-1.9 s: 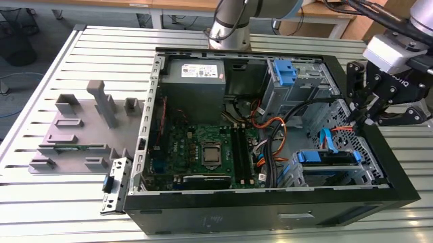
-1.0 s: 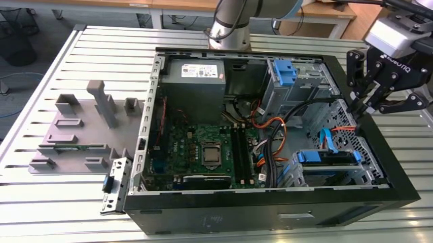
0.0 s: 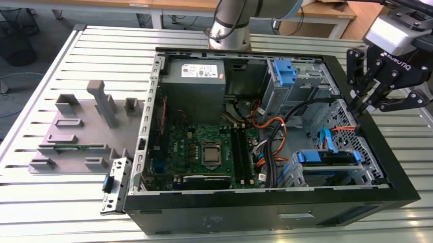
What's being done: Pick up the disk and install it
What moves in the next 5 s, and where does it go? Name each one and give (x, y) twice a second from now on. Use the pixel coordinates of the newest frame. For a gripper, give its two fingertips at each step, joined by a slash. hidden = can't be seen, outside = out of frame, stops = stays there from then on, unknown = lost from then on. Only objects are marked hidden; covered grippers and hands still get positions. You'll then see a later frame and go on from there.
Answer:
gripper: (353, 108)/(359, 113) (353, 107)/(359, 113) (353, 106)/(359, 112) (353, 106)/(359, 111) (352, 104)/(360, 111) (351, 102)/(361, 111) (352, 103)/(362, 111) (353, 103)/(363, 111) (354, 105)/(364, 113) (356, 109)/(367, 118) (356, 111)/(367, 120)

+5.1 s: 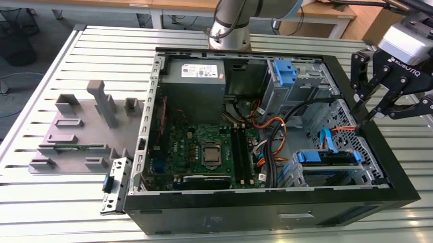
gripper: (356, 111)/(367, 120) (357, 112)/(368, 121) (358, 113)/(369, 122) (359, 114)/(370, 122) (359, 115)/(370, 123) (358, 117)/(369, 125) (357, 117)/(368, 125) (357, 119)/(368, 127) stops

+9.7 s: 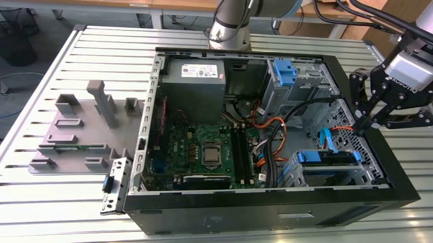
black power cable connector: (356, 130) (356, 130) (356, 130) (357, 130) (353, 129) (349, 129) (347, 129) stops
gripper: (358, 125)/(364, 129) (359, 126)/(363, 129) (359, 126)/(363, 128) (360, 125)/(364, 127) (356, 125)/(360, 128) (351, 125)/(355, 128) stops

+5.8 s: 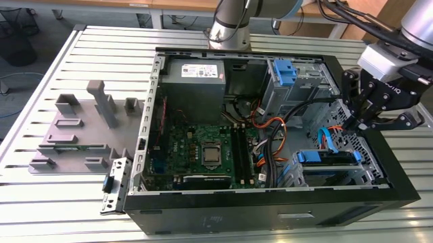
black power cable connector: (345, 130) (344, 130) (344, 130) (343, 130) (342, 131) (342, 133) (342, 135) (342, 137) (343, 139) stops
gripper: (349, 127)/(352, 130) (349, 127)/(352, 130) (348, 127)/(351, 130) (348, 127)/(350, 130) (347, 128)/(349, 131) (346, 129)/(348, 133) (346, 131)/(348, 134) (347, 133)/(349, 136) (348, 135)/(351, 139) stops

